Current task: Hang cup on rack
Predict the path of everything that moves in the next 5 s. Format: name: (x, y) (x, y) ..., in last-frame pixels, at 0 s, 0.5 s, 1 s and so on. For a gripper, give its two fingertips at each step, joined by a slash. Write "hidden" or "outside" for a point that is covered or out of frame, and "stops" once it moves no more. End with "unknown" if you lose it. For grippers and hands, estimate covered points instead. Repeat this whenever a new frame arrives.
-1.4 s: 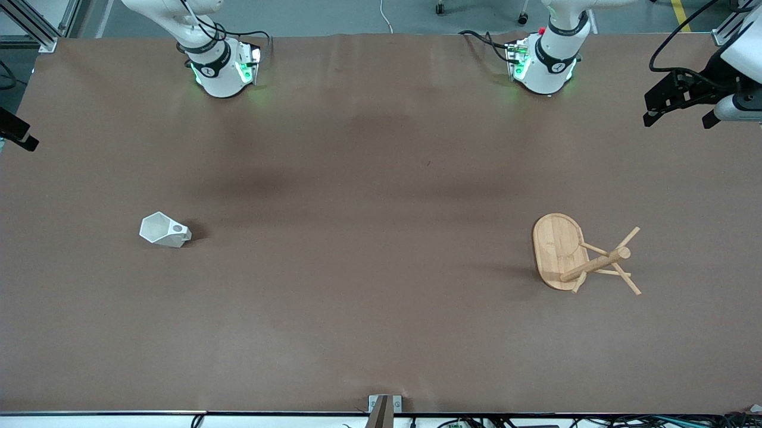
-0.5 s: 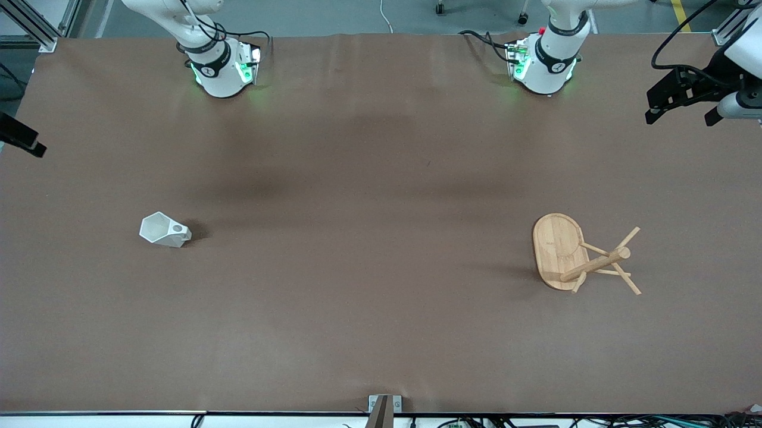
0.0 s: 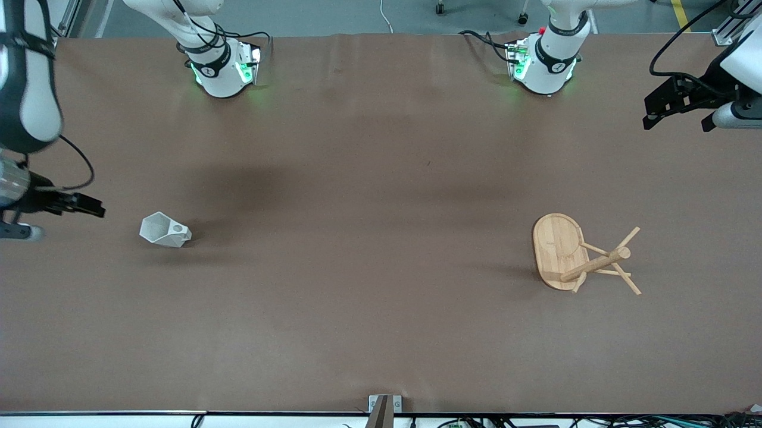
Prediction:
white faceted cup: (164, 229) (164, 229) (164, 229) (166, 228) (194, 222) (245, 204) (300, 179) (355, 155) (363, 148) (369, 142) (368, 138)
robot's left gripper: (646, 126)/(700, 128) (641, 133)/(694, 135) (614, 142)/(664, 147) (604, 143)/(652, 149) (570, 140)/(615, 151) (511, 122)/(549, 152) (431, 111)/(461, 150) (402, 113)/(429, 152) (379, 114)/(405, 154) (370, 110)/(395, 148) (373, 114)/(398, 151)
robot's right gripper: (60, 209)/(99, 212) (121, 228)/(152, 229) (138, 233)/(157, 233) (149, 233)/(151, 233) (158, 230)/(160, 230) (263, 205)/(264, 205) (334, 174)/(335, 173) (351, 161)/(352, 161) (367, 149)/(367, 148) stops

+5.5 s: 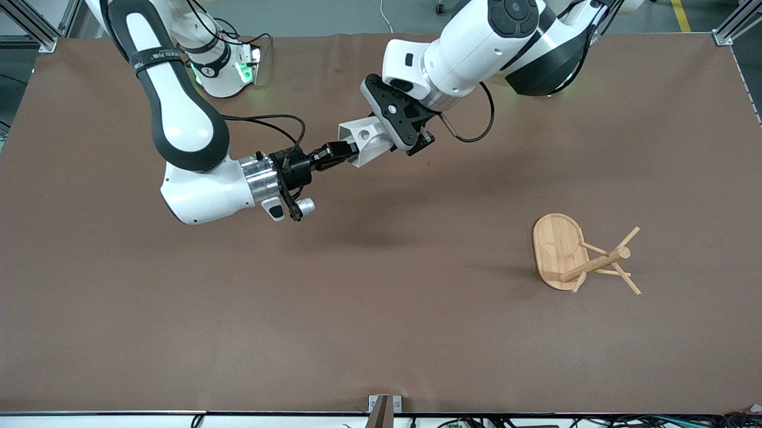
white faceted cup: (366, 140) (366, 141) (367, 146) (372, 155) (398, 180) (449, 217) (487, 235) (511, 239) (532, 240) (552, 242) (561, 243)
robot's left gripper: (373, 118)/(392, 147) (372, 120)/(392, 148) (374, 124)/(394, 153) (378, 129)/(398, 157) (392, 152)/(420, 171) (438, 192)/(468, 202) (474, 214)/(504, 219) (492, 220)/(522, 223) (517, 224)/(546, 225) (537, 223)/(565, 226) (548, 224)/(575, 228)
robot's right gripper: (366, 145)/(367, 144) (366, 142)/(368, 140) (317, 167)/(333, 167) (195, 207)/(222, 212) (69, 208)/(113, 215) (8, 142)/(56, 152) (5, 136)/(53, 145) stops

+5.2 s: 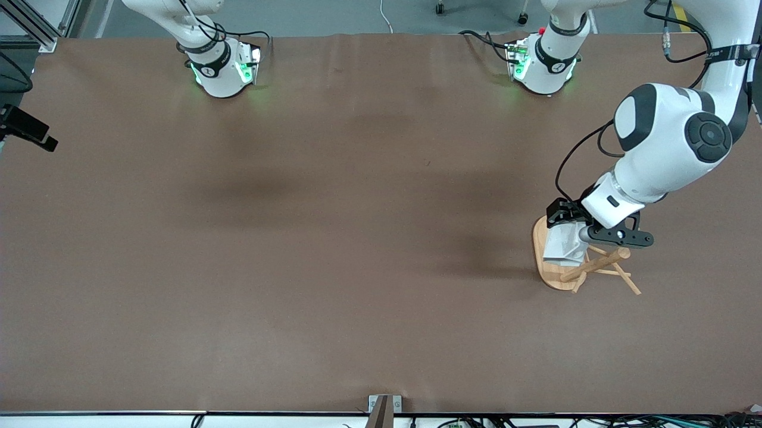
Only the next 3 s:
white faceted cup: (564, 244) (570, 244) (575, 244) (580, 250) (586, 269) (583, 263) (583, 263)
robot's left gripper: (550, 225)/(578, 229) (553, 225)/(580, 229) (560, 226)/(588, 229) (560, 225)/(590, 228) (564, 222)/(601, 225) (594, 186)/(637, 188) (641, 170)/(693, 170)

